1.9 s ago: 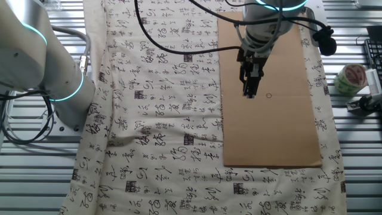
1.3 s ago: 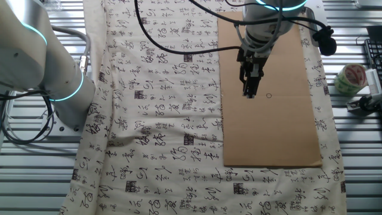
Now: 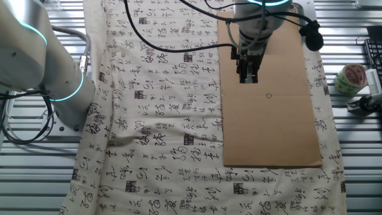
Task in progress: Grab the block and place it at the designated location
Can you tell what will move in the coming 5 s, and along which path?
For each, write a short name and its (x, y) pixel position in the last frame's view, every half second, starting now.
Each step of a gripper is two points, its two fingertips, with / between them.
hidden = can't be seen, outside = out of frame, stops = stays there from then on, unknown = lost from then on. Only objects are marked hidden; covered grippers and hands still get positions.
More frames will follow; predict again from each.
gripper: (244, 80)/(244, 82) (244, 81)/(244, 81) (246, 77)/(246, 77) (248, 73)/(248, 73) (250, 70)/(250, 70) (254, 65)/(254, 65) (254, 61)/(254, 62) (258, 55)/(258, 60) (262, 50)/(262, 55) (264, 51)/(264, 56) (263, 50)/(263, 61)

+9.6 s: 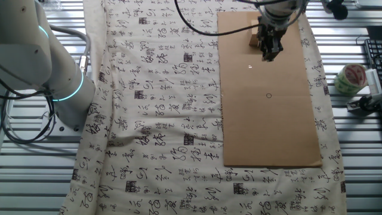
gripper: (261, 49)/(264, 59) (261, 49)/(264, 60) (261, 49)/(264, 60) (260, 49)/(265, 59) (260, 49)/(265, 59) (261, 49)/(265, 59) (261, 48)/(265, 59) (264, 40)/(267, 51) (265, 36)/(267, 47) (265, 35)/(266, 45) (265, 30)/(267, 40)

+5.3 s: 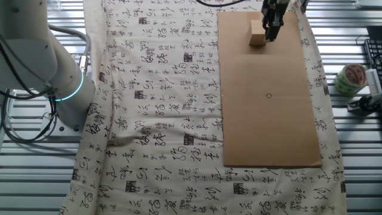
gripper: (265, 26)/(266, 41) (264, 19)/(266, 40) (263, 14)/(265, 39) (262, 13)/(263, 38) (261, 13)/(261, 37) (260, 17)/(260, 37) (259, 15)/(259, 39) (258, 17)/(258, 40) stops

